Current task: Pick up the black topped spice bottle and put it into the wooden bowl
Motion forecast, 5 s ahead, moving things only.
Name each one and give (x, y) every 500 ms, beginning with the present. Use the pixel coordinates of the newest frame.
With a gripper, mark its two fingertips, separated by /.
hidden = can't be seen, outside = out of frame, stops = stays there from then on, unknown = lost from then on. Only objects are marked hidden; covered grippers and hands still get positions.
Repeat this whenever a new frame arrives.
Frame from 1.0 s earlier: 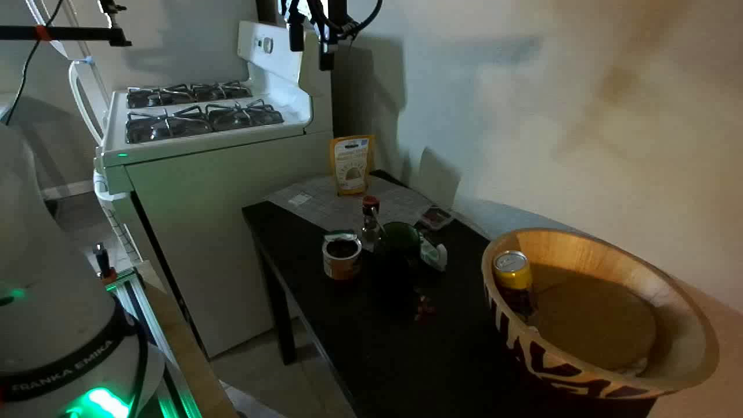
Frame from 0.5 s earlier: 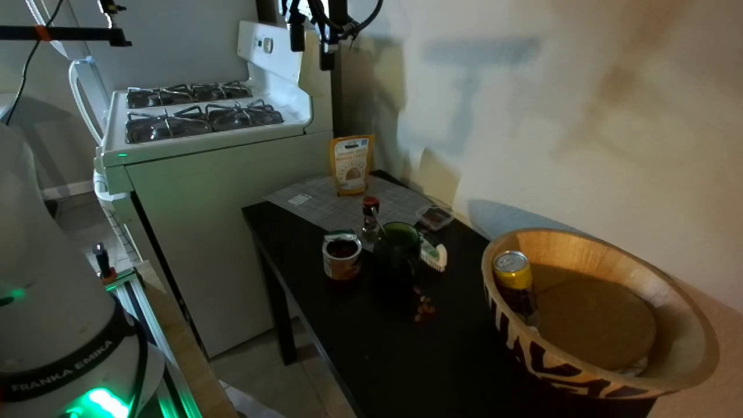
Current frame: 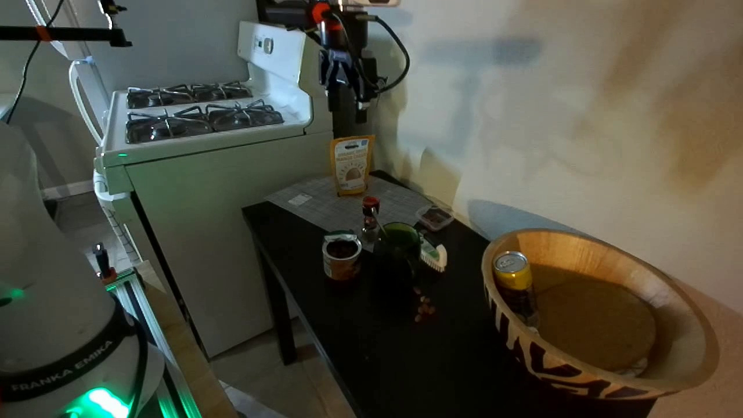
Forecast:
glass spice bottle with black top: (371, 225) (371, 225) (371, 225) (371, 225) (371, 225) (371, 225) (371, 225) (373, 223) (392, 189) (411, 154) (456, 223)
gripper: (362, 124)/(337, 113) (391, 175)/(359, 160) (388, 169)/(356, 156) (368, 190)/(338, 178) (379, 206)/(350, 192) (392, 213)/(363, 199) (386, 213)/(360, 202) (377, 214)/(363, 208) (384, 179)/(369, 173) (417, 145)/(401, 139) (461, 211)/(446, 196)

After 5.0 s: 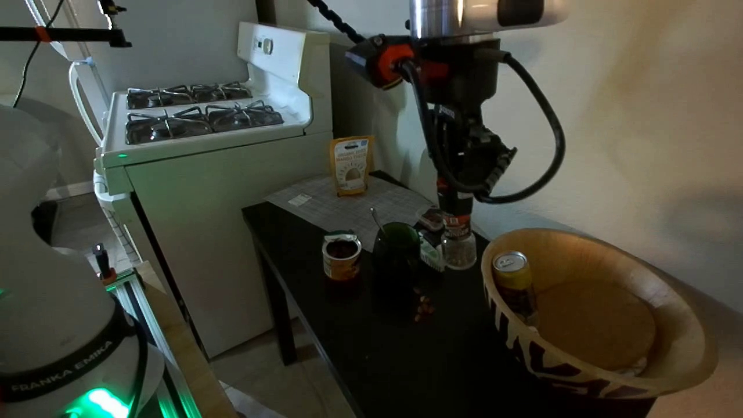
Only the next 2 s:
glass spice bottle with black top: (456, 223) (537, 229) (540, 260) (537, 292) (535, 319)
gripper: (461, 211)/(446, 196) (545, 222)/(524, 207) (578, 249)/(555, 233) (569, 303)/(550, 283) (547, 323)/(519, 290)

